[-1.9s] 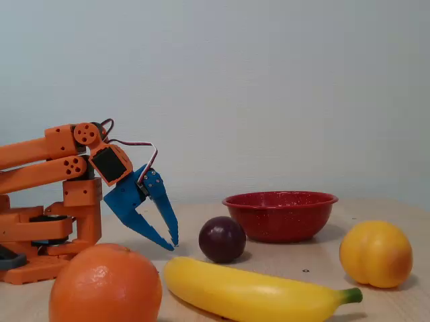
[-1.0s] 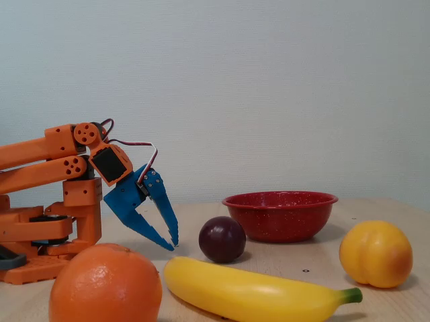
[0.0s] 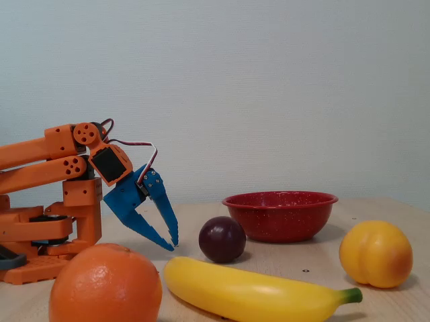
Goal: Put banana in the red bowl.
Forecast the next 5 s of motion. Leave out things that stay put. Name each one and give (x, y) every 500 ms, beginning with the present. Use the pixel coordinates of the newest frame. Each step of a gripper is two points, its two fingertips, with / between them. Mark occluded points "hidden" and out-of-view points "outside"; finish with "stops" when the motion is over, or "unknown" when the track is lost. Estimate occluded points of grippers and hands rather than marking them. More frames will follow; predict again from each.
gripper: (168, 258)/(169, 258) (168, 259)/(169, 258) (167, 247)/(167, 247) (176, 214)/(177, 214) (176, 193)/(176, 193) (202, 198)/(202, 198) (208, 237)/(239, 230) (202, 260)/(250, 245) (186, 275)/(234, 258) (182, 282)/(229, 265) (177, 313)/(225, 295)

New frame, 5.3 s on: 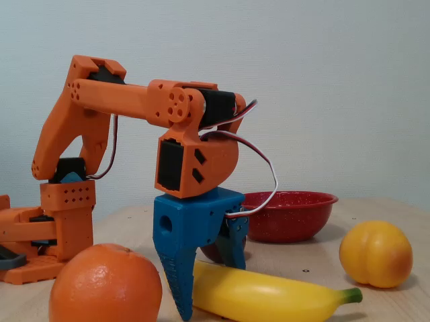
yellow banana: (259, 293) (259, 293) (256, 295) (261, 296) (265, 271) (261, 218) (267, 176) (276, 150) (284, 131) (283, 130) (279, 158)
gripper: (186, 321)/(233, 303) outside/(236, 309) outside/(229, 316) outside/(233, 313) (214, 296)/(244, 287) (211, 253)/(241, 246) (211, 202)/(242, 195) (256, 182)/(276, 174) (263, 158)/(276, 149) (267, 151)/(281, 139) (253, 180)/(271, 171)

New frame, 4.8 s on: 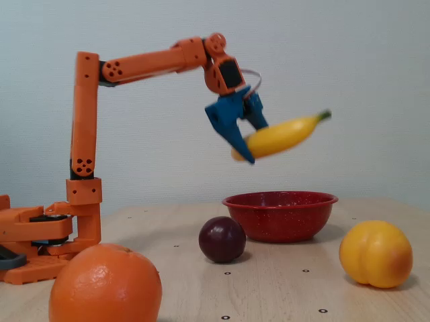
yellow banana: (278, 138) (281, 187) (279, 197) (277, 196) (277, 196) (277, 196) (276, 196) (274, 196) (272, 196) (272, 196) (276, 196)
gripper: (254, 164)/(271, 153) (250, 203)/(269, 197) (252, 207)/(270, 199) (263, 192)/(286, 179) (277, 172)/(277, 172) (265, 140)/(265, 140) (226, 149)/(226, 149) (210, 167)/(210, 167) (194, 225)/(194, 225) (192, 254)/(192, 254) (197, 247)/(197, 247)

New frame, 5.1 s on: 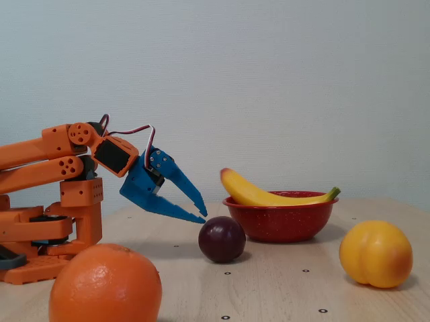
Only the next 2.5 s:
gripper: (197, 247)/(197, 247) (197, 247)/(197, 247) (197, 247)/(197, 247) (196, 248)/(196, 248) (167, 267)/(167, 267) (164, 269)/(164, 269)

